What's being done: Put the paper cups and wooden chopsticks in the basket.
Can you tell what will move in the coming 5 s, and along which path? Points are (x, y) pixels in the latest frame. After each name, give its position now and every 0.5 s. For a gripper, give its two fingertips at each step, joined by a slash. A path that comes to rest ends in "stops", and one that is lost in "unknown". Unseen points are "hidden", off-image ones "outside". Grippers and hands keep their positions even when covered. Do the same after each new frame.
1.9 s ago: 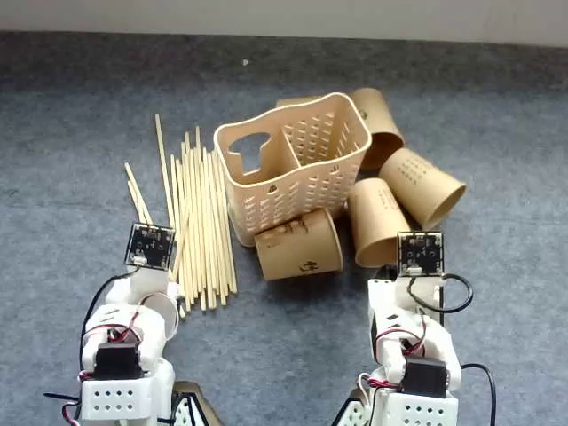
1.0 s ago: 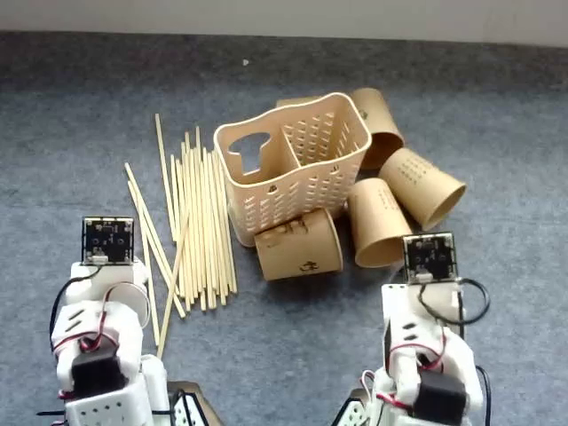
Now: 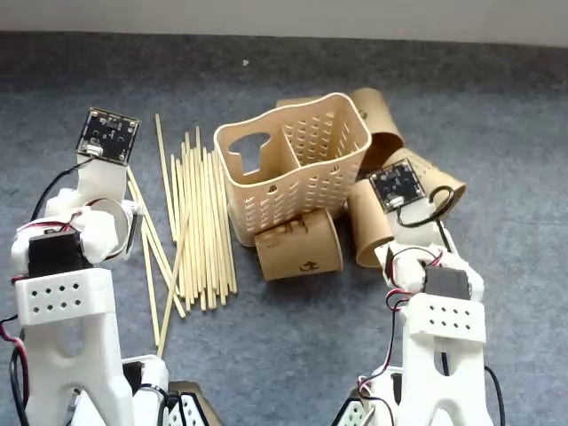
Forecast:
brown paper cup: (378, 222) (378, 221) (378, 220) (367, 222) (376, 224) (362, 177) (354, 158) (347, 147) (341, 137) (340, 133) (338, 129)
brown paper cup: (300, 245) (300, 245) (300, 245) (300, 245) (298, 258) stops
left gripper: (105, 202)/(130, 209) (106, 205)/(131, 212) (108, 208)/(132, 214) (111, 211)/(135, 217) (111, 211)/(135, 217) (116, 220)/(139, 225) (118, 226)/(140, 230) (119, 232)/(141, 235) (120, 237)/(142, 239) (121, 239)/(143, 242) (123, 241)/(144, 244)
right gripper: (392, 248)/(422, 236) (388, 252)/(417, 239) (383, 256)/(412, 241) (376, 252)/(390, 241) (399, 222)/(411, 216) (401, 190)/(415, 184) (393, 171)/(407, 166) (383, 156)/(397, 152) (374, 142)/(388, 138) (369, 131)/(383, 128) (364, 121)/(377, 118)

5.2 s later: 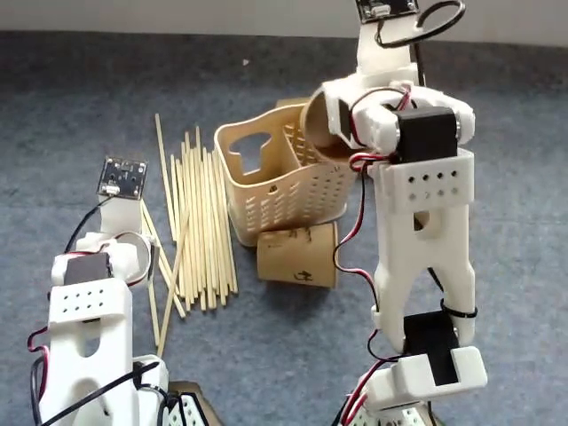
brown paper cup: (337, 127) (334, 121) (326, 131) (318, 136) (321, 141) stops
brown paper cup: (298, 255) (298, 255) (298, 255) (298, 255) (298, 255) (297, 254) (291, 252) (274, 253) (262, 256) (283, 262) (287, 264)
left gripper: (123, 242)/(145, 245) (124, 243)/(146, 246) (125, 244)/(146, 247) (125, 245)/(146, 248) (125, 245)/(147, 248) (126, 246)/(147, 248) (126, 246)/(147, 248) (126, 246)/(148, 248) (128, 246)/(149, 249) (137, 247)/(158, 251) (170, 257)/(189, 264)
right gripper: (362, 117)/(375, 114) (360, 117)/(373, 113) (350, 125)/(364, 121) (342, 120)/(359, 116) (354, 122)/(383, 117) (382, 176)/(417, 170) (342, 236)/(379, 229) (311, 253)/(354, 244) (274, 252)/(313, 237) (285, 261)/(322, 246) (351, 267)/(387, 259)

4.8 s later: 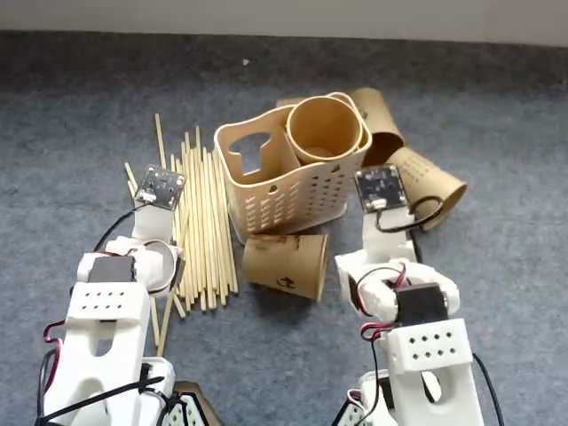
brown paper cup: (287, 264) (287, 264) (287, 264) (287, 267) (295, 267) (306, 266) (323, 260) (364, 235) (422, 181) (413, 114) (344, 110)
left gripper: (149, 251)/(169, 256) (202, 266)/(219, 276) (224, 265)/(242, 280) (206, 252)/(222, 266) (180, 251)/(198, 263) (154, 253)/(175, 264) (134, 256)/(157, 264) (139, 256)/(162, 264) (146, 259)/(168, 267) (154, 265)/(174, 270) (154, 265)/(176, 271)
right gripper: (348, 263)/(383, 255) (355, 273)/(392, 266) (357, 277)/(394, 270) (357, 279)/(394, 271) (347, 279)/(383, 272) (336, 279)/(370, 273) (332, 274)/(362, 269) (357, 251)/(377, 246) (391, 200)/(404, 195) (377, 130)/(390, 124) (324, 119)/(337, 112)

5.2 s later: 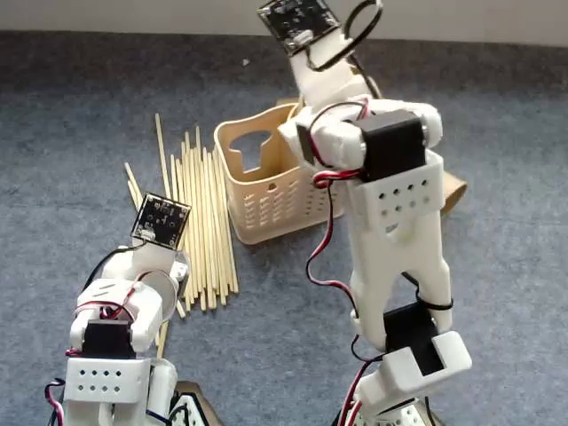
brown paper cup: (336, 111) (327, 120) (323, 129) stops
brown paper cup: (423, 187) (423, 187) hidden (423, 187) (420, 186) (415, 184) (414, 181) (417, 173) (443, 123) (408, 66) (369, 84)
right gripper: (317, 121)/(329, 114) (308, 135)/(319, 128) (362, 108)/(388, 100) (475, 154)/(504, 163) (436, 197)/(465, 206) (422, 178)/(453, 184) (401, 185)/(430, 188) (399, 182)/(419, 184) (427, 135)/(440, 135) (393, 95)/(407, 90) (355, 117)/(367, 109)

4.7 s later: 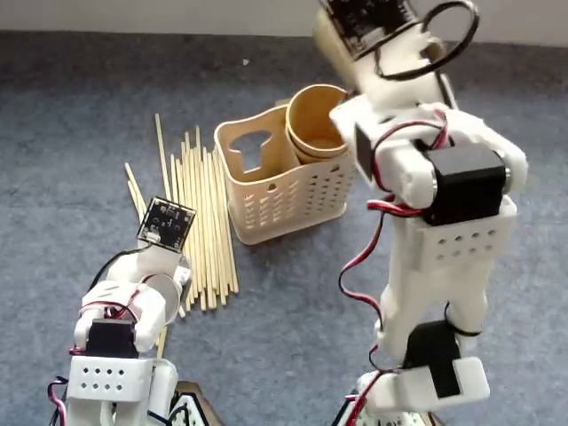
brown paper cup: (373, 58) (367, 101) (364, 124) (350, 116) (331, 108) (334, 101) (337, 94) (337, 96) (336, 100) (333, 108) (326, 119)
left gripper: (157, 267)/(178, 273) (157, 267)/(178, 273) (156, 266)/(178, 273) (133, 225)/(163, 228) (116, 146)/(162, 147) (156, 98)/(213, 105) (196, 50)/(263, 63) (219, 56)/(282, 71) (237, 75)/(293, 91) (195, 63)/(251, 74) (62, 4)/(129, 0)
right gripper: (357, 94)/(370, 86) (353, 133)/(366, 124) (351, 153)/(362, 144) (335, 157)/(349, 146) (314, 164)/(329, 152) (312, 152)/(327, 141) (311, 140)/(325, 130) (311, 137)/(324, 128) (311, 137)/(323, 127) (309, 137)/(321, 128) (305, 139)/(317, 130)

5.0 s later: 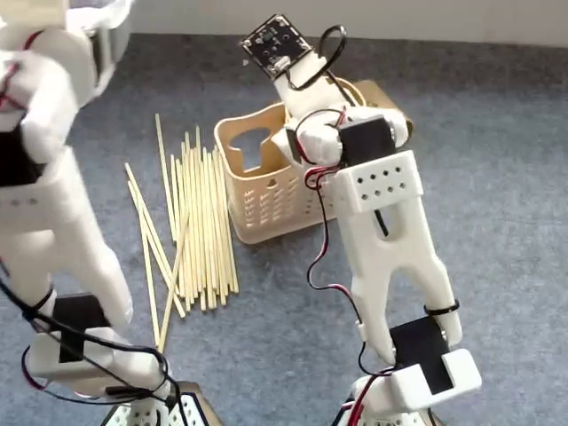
brown paper cup: (321, 141) (321, 141) (321, 141) (320, 139) (319, 136) (326, 137) (320, 143) (321, 162) (315, 187) (332, 176) (361, 185)
brown paper cup: (322, 131) (323, 131) (323, 131) (321, 131) (320, 129) (327, 130) (321, 136) (323, 157) (316, 183) (333, 170) (363, 180)
brown paper cup: (326, 119) (322, 122) (324, 123) (323, 123) (322, 122) (329, 122) (322, 129) (324, 150) (318, 178) (335, 163) (365, 174)
beige plastic basket: (291, 167) (291, 168) (291, 168) (290, 167) (288, 164) (294, 161) (290, 165) (288, 174) (280, 183) (297, 182) (325, 192)
wooden chopstick: (175, 282) (175, 282) (175, 282) (175, 282) (175, 282) (175, 282) (175, 282) (177, 280) (189, 273) (202, 277) (222, 283)
left gripper: (62, 4)/(129, 0) (91, 66)/(162, 62) (144, 103)/(203, 108) (171, 126)/(222, 134) (164, 129)/(214, 133) (179, 138)/(222, 143) (197, 151)/(237, 161) (217, 157)/(231, 163) (214, 146)/(227, 151) (235, 145)/(247, 149) (263, 157)/(276, 162)
right gripper: (305, 139)/(317, 130) (309, 112)/(341, 99) (346, 117)/(380, 105) (366, 128)/(403, 117) (371, 144)/(409, 137) (410, 152)/(444, 149) (426, 173)/(460, 172) (424, 175)/(458, 174) (421, 178)/(455, 176) (424, 180)/(457, 178) (430, 181)/(462, 179)

